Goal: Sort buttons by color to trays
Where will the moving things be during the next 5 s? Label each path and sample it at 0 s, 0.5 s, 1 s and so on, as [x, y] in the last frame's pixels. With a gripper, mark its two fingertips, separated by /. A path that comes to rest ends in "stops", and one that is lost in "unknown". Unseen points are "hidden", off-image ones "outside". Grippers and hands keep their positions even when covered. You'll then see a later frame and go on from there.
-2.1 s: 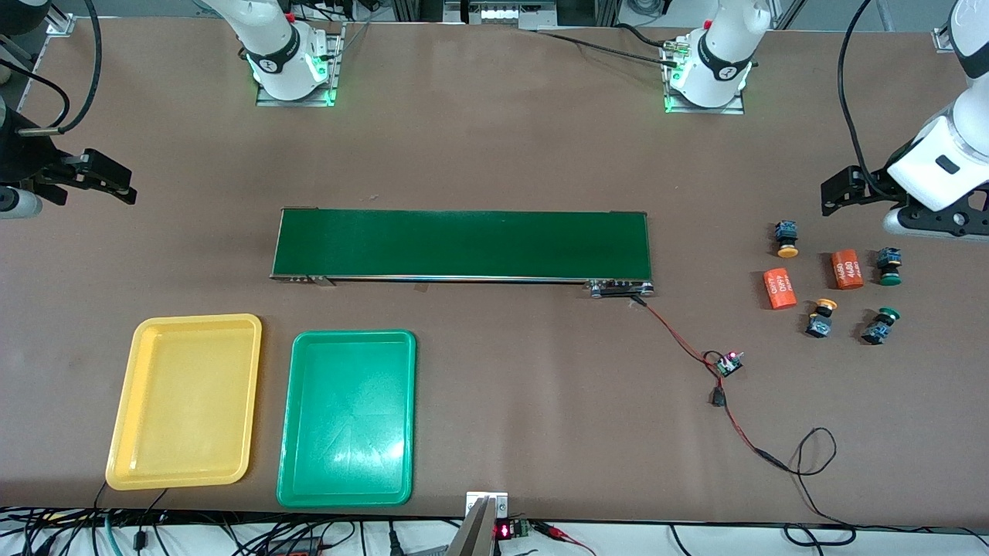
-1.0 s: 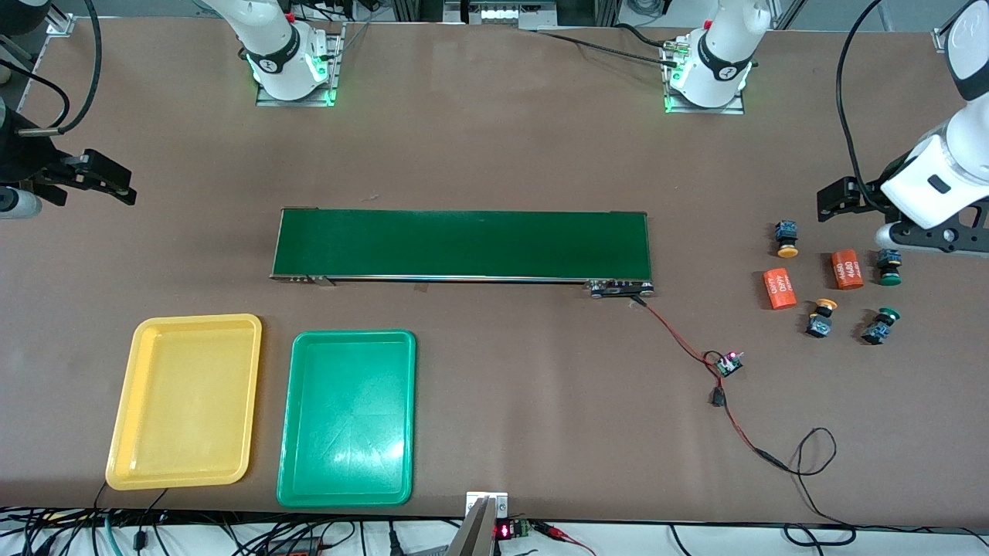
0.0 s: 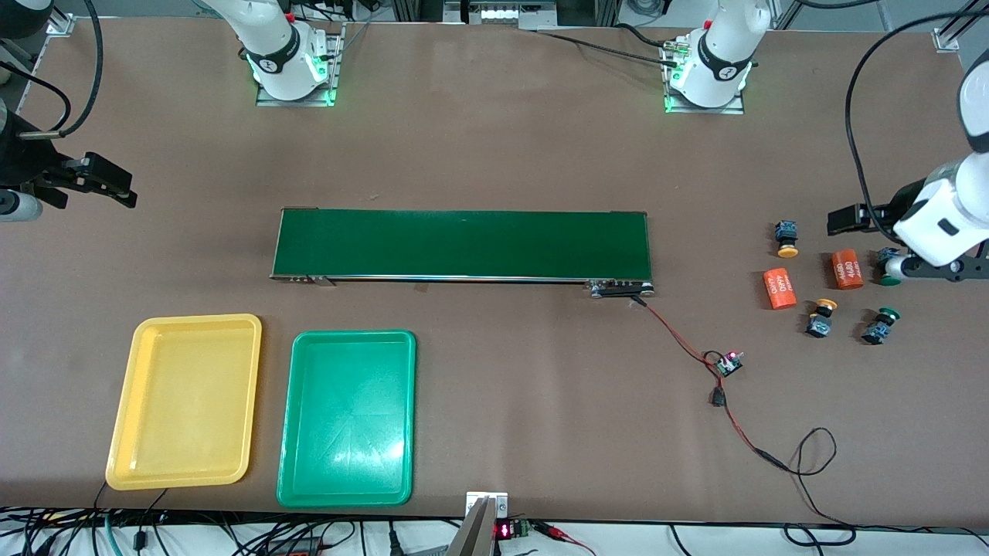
orange cylinder: [779, 287] [779, 287] [779, 287] [779, 287] [774, 285] [756, 280] hidden [602, 242] [593, 240] [585, 238] [575, 237]
robot's left gripper: [829, 232]/[887, 233] [804, 275]/[853, 273] [767, 293]/[808, 291] [762, 296]/[799, 293] [760, 286]/[781, 285] [712, 272]/[735, 279] [630, 239]/[643, 260] [586, 233]/[588, 255] [585, 228]/[585, 250] [587, 222]/[586, 259] [588, 203]/[601, 245]

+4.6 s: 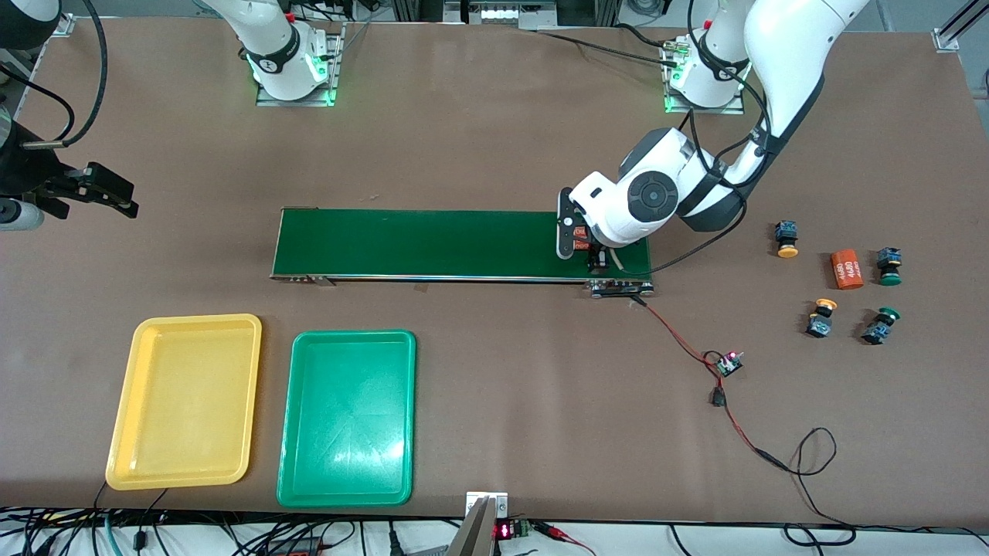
orange cylinder: [584, 238] [573, 237] [562, 237] [552, 236] [543, 236] [533, 236] [524, 236] [515, 236] [505, 236] [496, 236] [487, 236]
yellow push button: [821, 318] [821, 318] [821, 318] [821, 318] [821, 318] [821, 318] [818, 317] [788, 306] [743, 288] [698, 270] [624, 245]
robot's left gripper: [587, 220]/[586, 260] [588, 203]/[606, 244] [652, 249]/[694, 271] [762, 284]/[809, 293] [797, 294]/[843, 299] [805, 309]/[847, 319] [800, 314]/[829, 323] [805, 319]/[822, 325] [767, 297]/[784, 304] [691, 273]/[709, 277] [619, 249]/[637, 251]

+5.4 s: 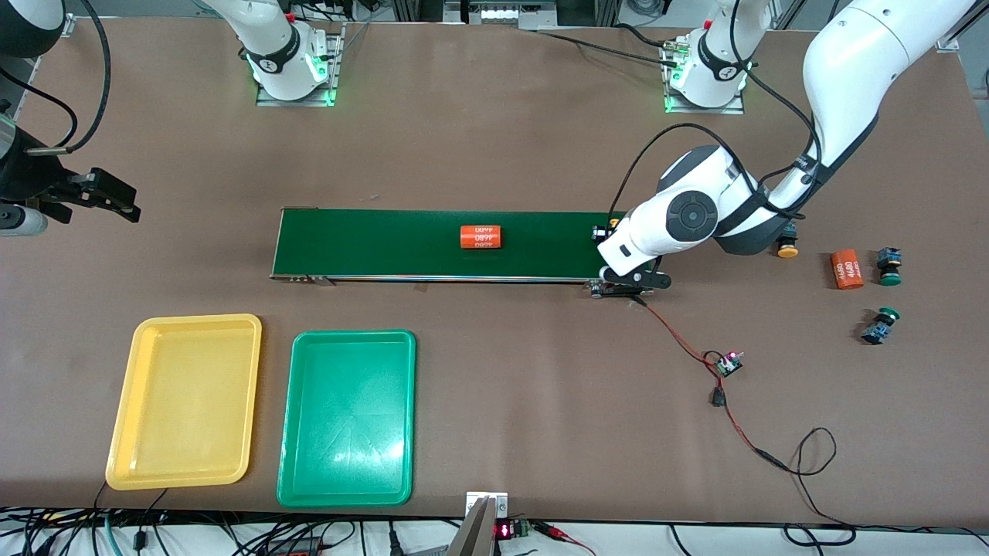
orange cylinder: [481, 236] [472, 236] [461, 236] [453, 236] [443, 236] [434, 236] [426, 236] [417, 236] [408, 235] [399, 235] [390, 235]
yellow push button: [604, 238] [606, 239] [598, 239] [589, 239] [580, 239] [572, 239] [563, 239] [554, 239] [545, 239] [536, 239] [527, 239]
green push button: [881, 326] [881, 326] [881, 326] hidden hidden hidden hidden hidden [878, 321] [873, 312] [807, 289]
robot's left gripper: [602, 241]/[619, 243] [599, 240]/[638, 244] [661, 260]/[707, 257] [767, 282]/[814, 276] [825, 293]/[874, 299] [846, 305]/[892, 322] [852, 314]/[892, 336] [854, 319]/[882, 335] [862, 325]/[876, 334] [865, 323]/[879, 333] [798, 296]/[812, 304]

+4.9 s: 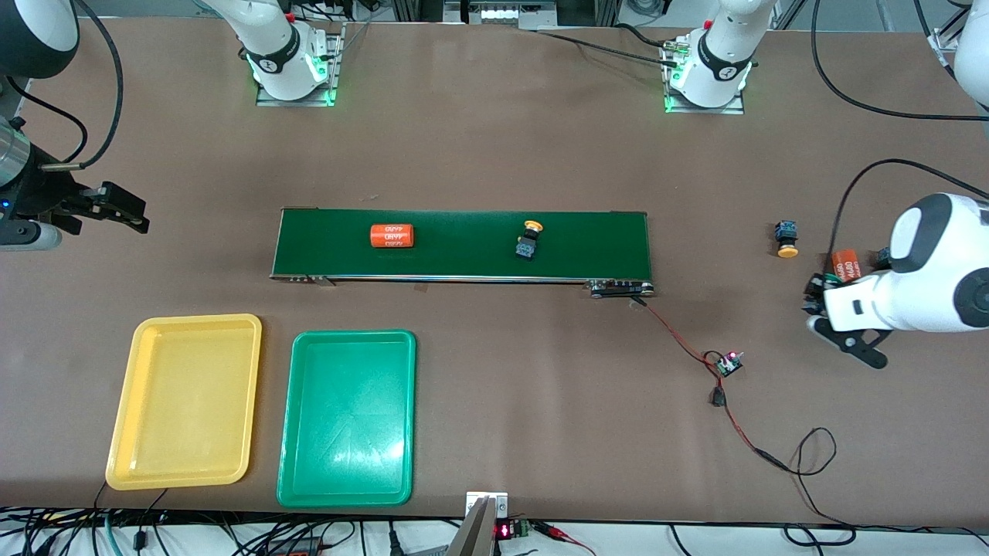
orange cylinder: [391, 235] [382, 235] [373, 235] [365, 235] [357, 235] [347, 235] [338, 235] [331, 235] hidden [310, 233] [301, 233]
yellow push button: [529, 239] [519, 239] [510, 239] [503, 239] [494, 239] [485, 239] [476, 239] [466, 238] [457, 238] [448, 238] [438, 238]
green push button: [822, 292] [702, 269] [606, 254] [595, 247] [595, 245] [590, 244] [581, 242] [572, 242] [562, 242] [552, 242] [543, 242]
robot's left gripper: [808, 297]/[822, 306] [693, 278]/[709, 282] [613, 257]/[629, 258] [598, 250]/[612, 251] [598, 253]/[635, 253] [663, 263]/[711, 259] [769, 255]/[815, 256] [828, 266]/[877, 269] [837, 277]/[880, 283] [830, 272]/[864, 279] [830, 274]/[850, 279]
robot's right gripper: [81, 229]/[143, 228] [89, 234]/[150, 233] [96, 240]/[155, 239] [109, 246]/[167, 245] [117, 248]/[173, 247] [138, 243]/[192, 240] [189, 243]/[239, 237] [280, 253]/[327, 240] [385, 243]/[430, 243] [424, 249]/[466, 255] [413, 256]/[452, 271]

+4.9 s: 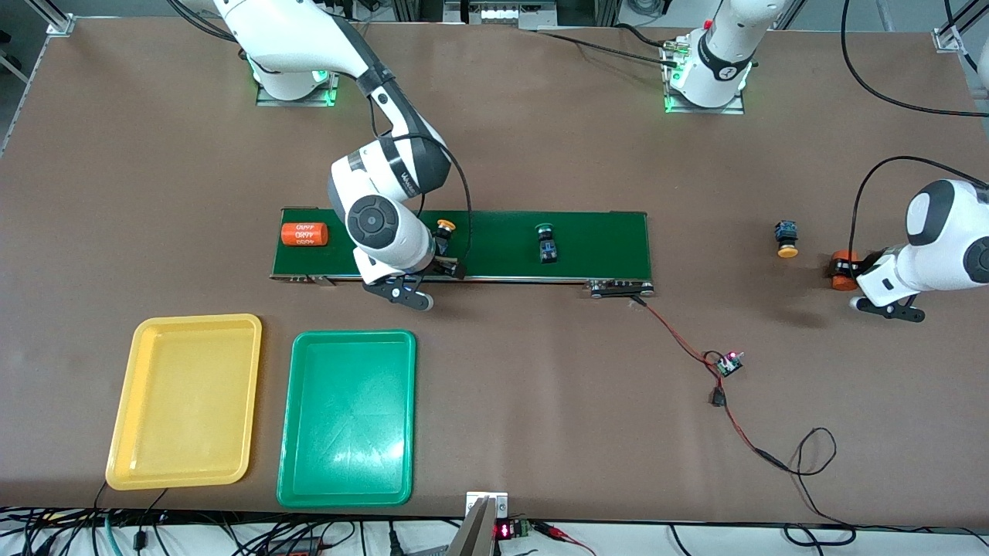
orange cylinder: [303, 233] [294, 233] [285, 233] [271, 235] [247, 241] [232, 244] stops
yellow push button: [440, 238] [432, 237] [424, 237] [408, 242] [379, 257] [311, 278] [200, 309] [162, 334] [177, 360] [187, 360] [187, 360]
green push button: [546, 242] [536, 242] [527, 242] [517, 242] [508, 242] [498, 242] [488, 242] [479, 242] [470, 242] [459, 242] [448, 241]
orange cylinder: [844, 270] [801, 269] [758, 267] [708, 262] [649, 252] [609, 245] [605, 244] [610, 244] [622, 244] [623, 244] [610, 244]
robot's left gripper: [831, 273]/[851, 277] [832, 273]/[854, 279] [785, 273]/[808, 280] [684, 262]/[707, 266] [627, 262]/[649, 263] [597, 251]/[619, 250] [590, 251]/[622, 250] [623, 265]/[668, 259] [675, 276]/[720, 267] [753, 281]/[800, 279] [795, 263]/[841, 262]
robot's right gripper: [413, 259]/[452, 273] [414, 246]/[452, 261] [407, 241]/[436, 253] [406, 242]/[423, 249] [401, 249]/[420, 255] [297, 296]/[318, 297] [190, 314]/[209, 305] [158, 346]/[171, 329] [178, 370]/[185, 352] [175, 376]/[195, 337] [207, 347]/[239, 311]

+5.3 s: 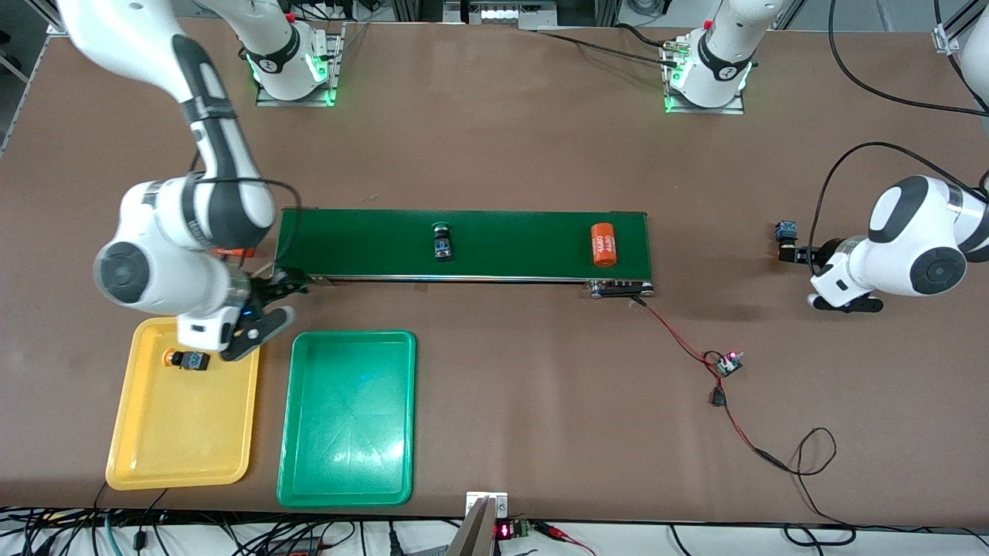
green push button: [442, 241] [433, 241] [422, 241] [414, 241] [409, 239] [400, 246] [382, 275] [365, 304] [353, 327] [356, 337] [358, 347]
orange cylinder: [603, 244] [591, 244] [578, 244] [566, 244] [555, 244] [545, 244] [536, 243] [527, 243] [518, 242] [508, 242] [498, 242]
yellow push button: [787, 239] [787, 239] [785, 240] [780, 245] [729, 249] [653, 250] [636, 250] [620, 249] [606, 249] [597, 249] [589, 250]
robot's left gripper: [783, 253]/[824, 255] [772, 245]/[811, 248] [774, 241]/[792, 243] [784, 250]/[801, 253] [723, 249]/[741, 252] [623, 258]/[641, 261] [611, 263]/[629, 265] [606, 258]/[623, 259] [599, 251]/[628, 253] [644, 260]/[690, 259] [783, 272]/[832, 271]
robot's right gripper: [263, 317]/[300, 290] [362, 266]/[406, 256] [380, 255]/[422, 252] [379, 252]/[421, 251] [375, 246]/[416, 245] [385, 245]/[404, 245] [380, 260]/[394, 259] [353, 313]/[368, 312] [339, 358]/[355, 356] [345, 378]/[360, 375] [333, 363]/[366, 360]

